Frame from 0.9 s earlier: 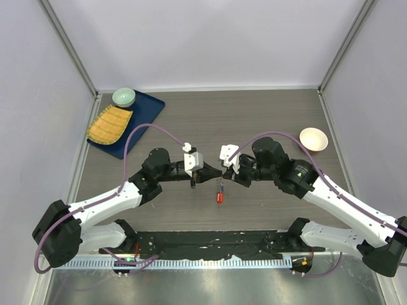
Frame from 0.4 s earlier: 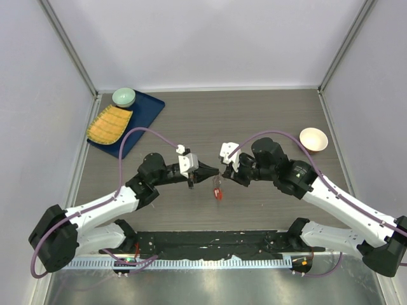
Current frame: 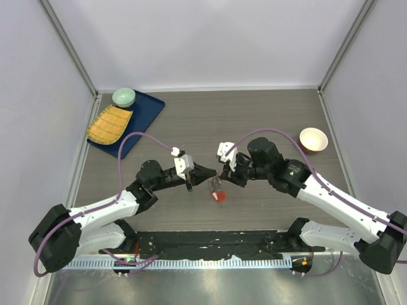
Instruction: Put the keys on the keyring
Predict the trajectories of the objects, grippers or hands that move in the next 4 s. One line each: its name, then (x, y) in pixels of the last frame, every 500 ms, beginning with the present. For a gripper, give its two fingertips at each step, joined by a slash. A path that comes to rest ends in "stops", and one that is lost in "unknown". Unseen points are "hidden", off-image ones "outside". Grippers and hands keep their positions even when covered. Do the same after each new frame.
red-handled metal keyring with tagged keys: (217, 189) (217, 181) (225, 174) (228, 162) (210, 147) (203, 146) (205, 159) stops
robot's left gripper: (215, 171)/(215, 171) (213, 168)/(213, 168) (203, 151)/(203, 151) (178, 141)/(196, 151) (148, 143)/(172, 145) (143, 147)/(167, 146) (151, 150)/(174, 149) (136, 155)/(154, 144) (91, 155)/(113, 142)
robot's right gripper: (222, 176)/(222, 175) (218, 175)/(218, 175) (234, 161)/(234, 160) (224, 149)/(225, 149) (208, 123)/(209, 123) (200, 174)/(202, 172) (212, 153)/(225, 148) (251, 129)/(275, 131) (305, 126)/(331, 138)

